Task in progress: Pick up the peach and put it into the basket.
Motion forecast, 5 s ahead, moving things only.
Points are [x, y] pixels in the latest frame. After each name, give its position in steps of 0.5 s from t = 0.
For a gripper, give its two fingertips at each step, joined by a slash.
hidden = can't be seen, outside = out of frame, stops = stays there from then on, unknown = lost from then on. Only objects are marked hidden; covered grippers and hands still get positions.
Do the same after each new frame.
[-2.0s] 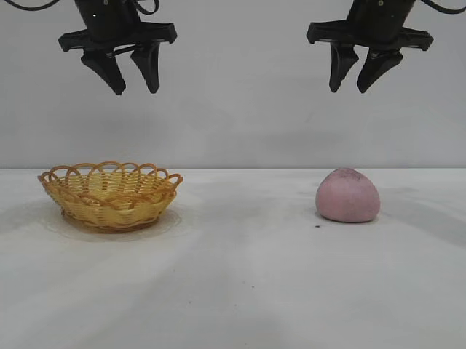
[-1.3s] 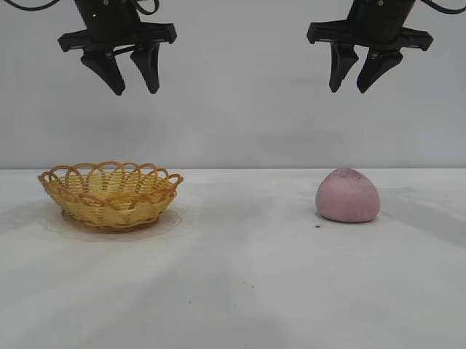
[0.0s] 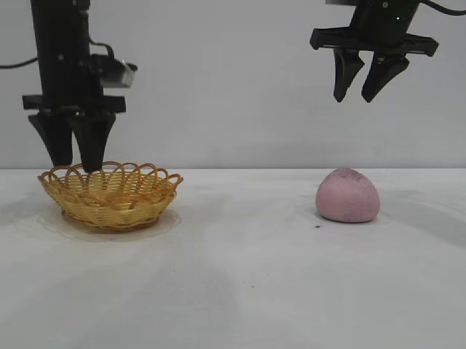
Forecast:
yellow wicker basket: [111, 196] [125, 193] [152, 189] [188, 194] [201, 206] [198, 211] stops
left gripper: [63, 166]/[92, 172] [79, 185]/[88, 185] [87, 180]/[97, 174] [105, 196]/[126, 184] [106, 210]/[139, 193] [77, 207]/[115, 192] [44, 152]/[77, 145] outside outside outside outside

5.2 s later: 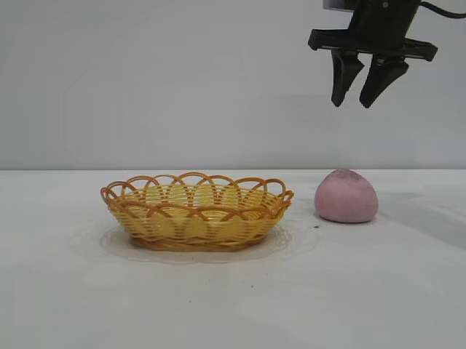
pink peach: [347, 196] [347, 196] [347, 196] [332, 161] [278, 128] [198, 160] [197, 198] [193, 201] stops
right gripper: [337, 106]/[366, 108] [335, 122]/[365, 125] [332, 153]/[363, 159] [321, 137]/[347, 139] [275, 112]/[294, 106] [196, 143]/[216, 136] [193, 165]/[217, 161] [222, 117]/[261, 124] [393, 123]/[431, 125] outside outside

